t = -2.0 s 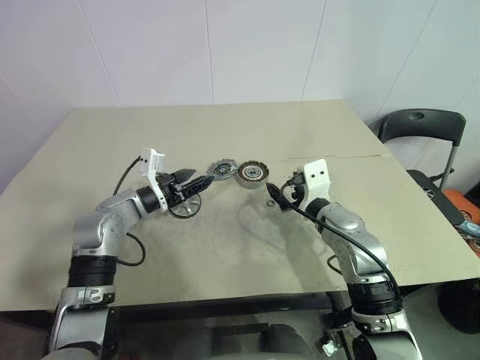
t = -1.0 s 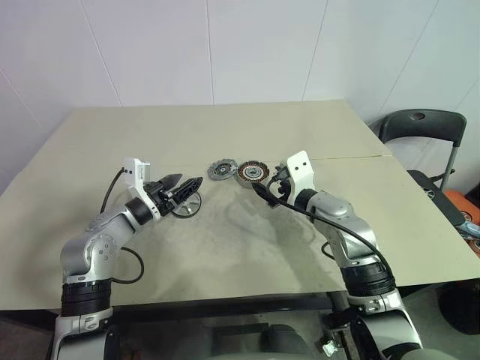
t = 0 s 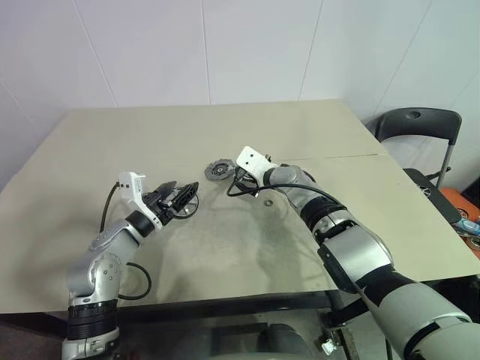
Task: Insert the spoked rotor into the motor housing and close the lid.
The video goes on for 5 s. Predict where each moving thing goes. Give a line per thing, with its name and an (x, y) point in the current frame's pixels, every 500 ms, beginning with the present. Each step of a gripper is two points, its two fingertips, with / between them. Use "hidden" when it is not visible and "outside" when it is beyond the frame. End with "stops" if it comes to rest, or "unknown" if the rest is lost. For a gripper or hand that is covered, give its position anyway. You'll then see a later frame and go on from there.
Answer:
left gripper: (176, 182)/(198, 183) (176, 176)/(198, 177) (175, 173)/(197, 174) (174, 173)/(197, 174) (172, 173)/(195, 173) (171, 170)/(194, 171) (170, 170)/(194, 171) (173, 169)/(196, 170) (172, 171)/(194, 173) stops
right gripper: (235, 183)/(249, 166) (231, 186)/(242, 164) (230, 188)/(237, 163) (234, 186)/(240, 162) (237, 184)/(241, 161) (236, 186)/(239, 160) (236, 179)/(240, 154) (228, 185)/(238, 161) (238, 187)/(245, 165) stops

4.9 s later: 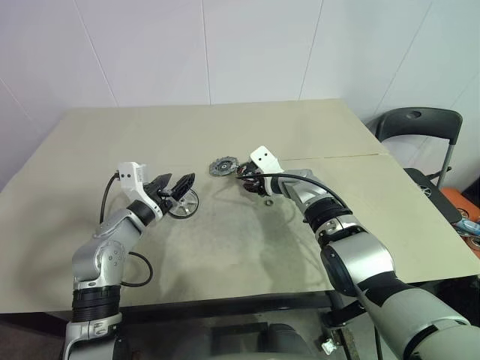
motor housing with copper coils: (252, 173) (253, 173) (256, 175) (257, 176) (257, 176) (257, 177) (257, 177) (256, 178) (256, 178) (258, 179) (256, 183)
grey motor lid: (224, 166) (224, 166) (237, 161) (242, 160) (242, 160) (242, 160) (242, 160) (241, 160) (242, 161) (245, 161) (248, 163)
right gripper: (243, 184)/(247, 166) (244, 184)/(247, 166) (245, 184)/(248, 166) (246, 184)/(249, 166) (233, 181)/(243, 161) (234, 183)/(248, 163) (245, 186)/(255, 168) (256, 187)/(261, 175) (257, 186)/(264, 179) (257, 186)/(263, 180) (250, 190)/(257, 181)

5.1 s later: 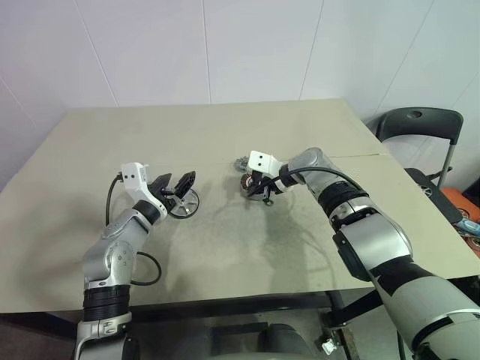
motor housing with copper coils: (256, 184) (256, 184) (256, 184) (255, 184) (254, 183) (253, 183) (237, 195) (242, 211) (245, 214) stops
grey motor lid: (248, 164) (248, 164) (248, 164) (248, 164) (243, 164) (242, 164) (216, 181) (219, 193) (225, 192) stops
right gripper: (248, 191)/(256, 182) (237, 193)/(237, 184) (246, 200)/(251, 186) (253, 193)/(258, 187) (254, 193)/(259, 188) (253, 193)/(258, 188) (240, 206)/(242, 200) (248, 222)/(251, 216) (249, 226)/(252, 219) (244, 229)/(248, 219) (248, 219)/(252, 207)

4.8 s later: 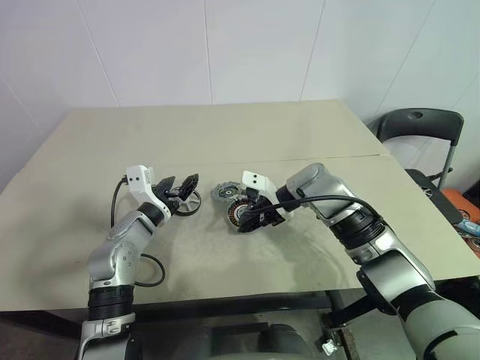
small metal ring bearing: hidden (273, 203) (273, 203) (273, 203) hidden hidden hidden hidden hidden hidden (246, 214)
left gripper: (175, 176)/(198, 174) (175, 174)/(198, 173) (185, 170)/(207, 170) (185, 171)/(208, 171) (184, 172)/(207, 172) (183, 173)/(206, 173) (181, 175)/(205, 175) (183, 174)/(206, 174) (186, 173)/(208, 173) (188, 173)/(210, 174) (190, 173)/(212, 175)
right gripper: (238, 230)/(241, 217) (263, 201)/(268, 192) (275, 193)/(283, 186) (269, 207)/(283, 198) (267, 209)/(280, 201) (266, 208)/(277, 200) (265, 206)/(274, 200) (266, 199)/(272, 193) (268, 189)/(272, 184) (250, 207)/(253, 202) (245, 216)/(246, 212)

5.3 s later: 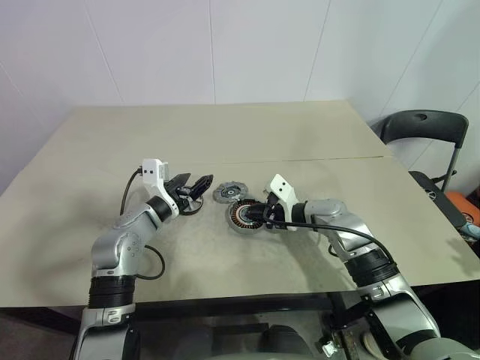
right gripper: (245, 216)/(246, 211) (244, 216)/(246, 211) (244, 215)/(246, 211) (243, 216)/(245, 211) (242, 218)/(245, 209) (241, 217)/(248, 201) (239, 207)/(243, 199) (240, 213)/(242, 209) (238, 208)/(240, 205) (238, 197)/(240, 195) (240, 200)/(242, 197)

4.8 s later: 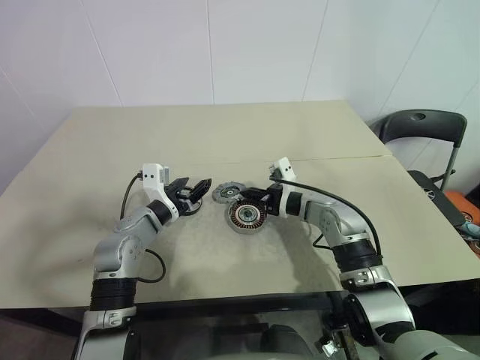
right gripper: (239, 193)/(241, 191) (241, 209)/(243, 206) (241, 196)/(243, 194) (241, 194)/(244, 192) (241, 203)/(243, 200) (240, 196)/(242, 194) (239, 212)/(241, 209) (239, 203)/(241, 201) (239, 197)/(241, 195) (238, 208)/(240, 206) (237, 216)/(239, 213)

